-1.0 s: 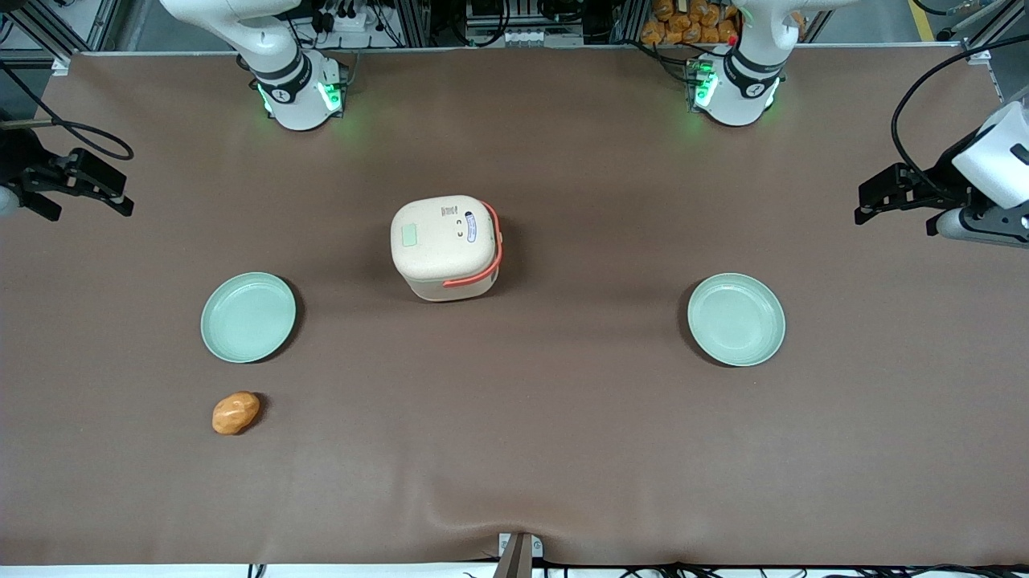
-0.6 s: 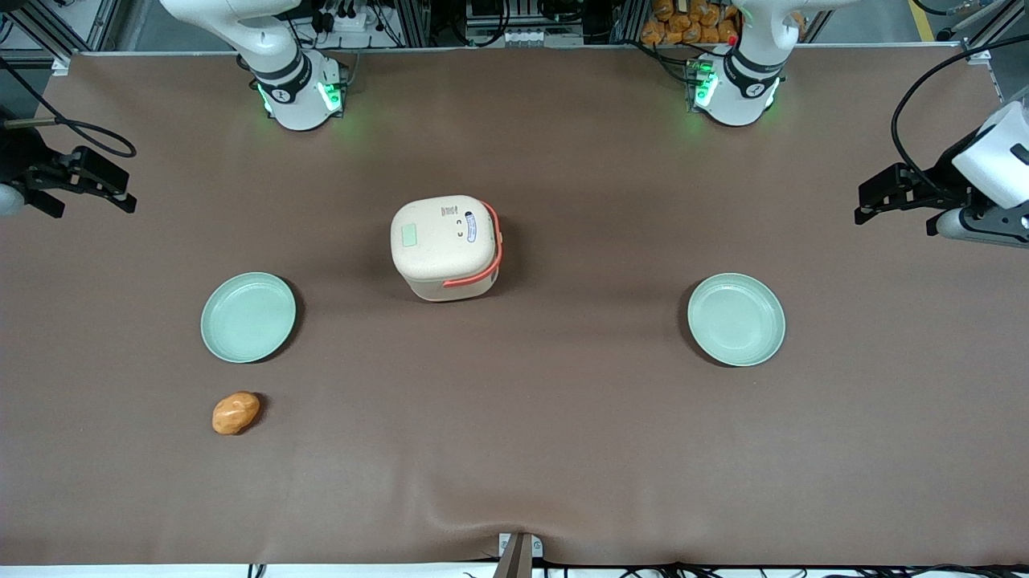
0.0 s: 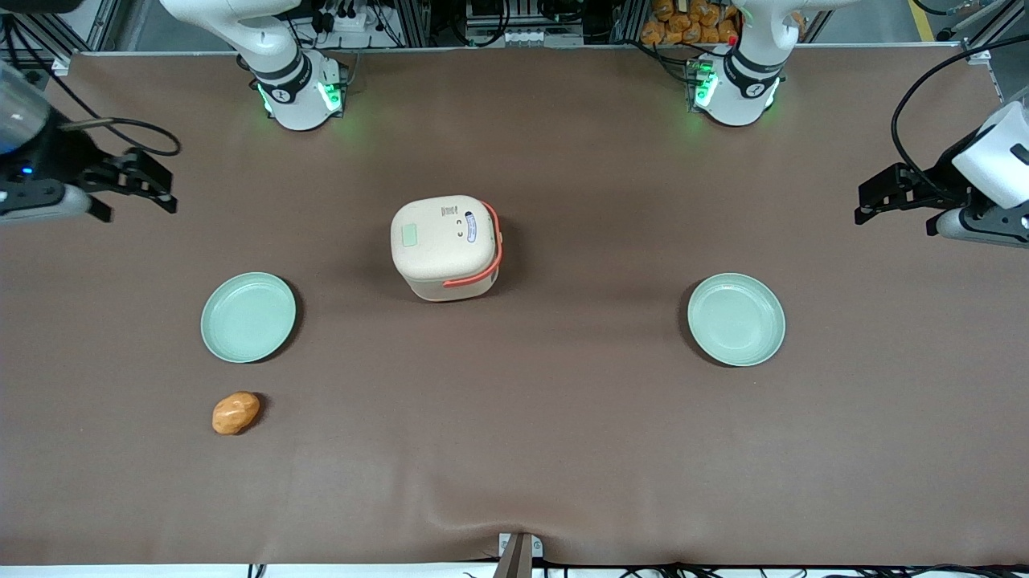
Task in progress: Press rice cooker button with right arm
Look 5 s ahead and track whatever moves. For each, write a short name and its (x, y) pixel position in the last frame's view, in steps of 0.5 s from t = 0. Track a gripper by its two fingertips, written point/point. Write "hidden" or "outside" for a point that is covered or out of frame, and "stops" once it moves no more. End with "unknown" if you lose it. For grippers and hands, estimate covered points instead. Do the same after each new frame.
gripper: (110, 216)/(172, 207) (264, 219)/(274, 218) (362, 227)/(362, 227) (389, 233)/(390, 233) (398, 241)/(398, 240) (405, 237)/(406, 237) (408, 240)/(409, 240) (407, 239)/(407, 239) (344, 217)/(346, 217) (176, 215)/(212, 213) (60, 215)/(126, 209)

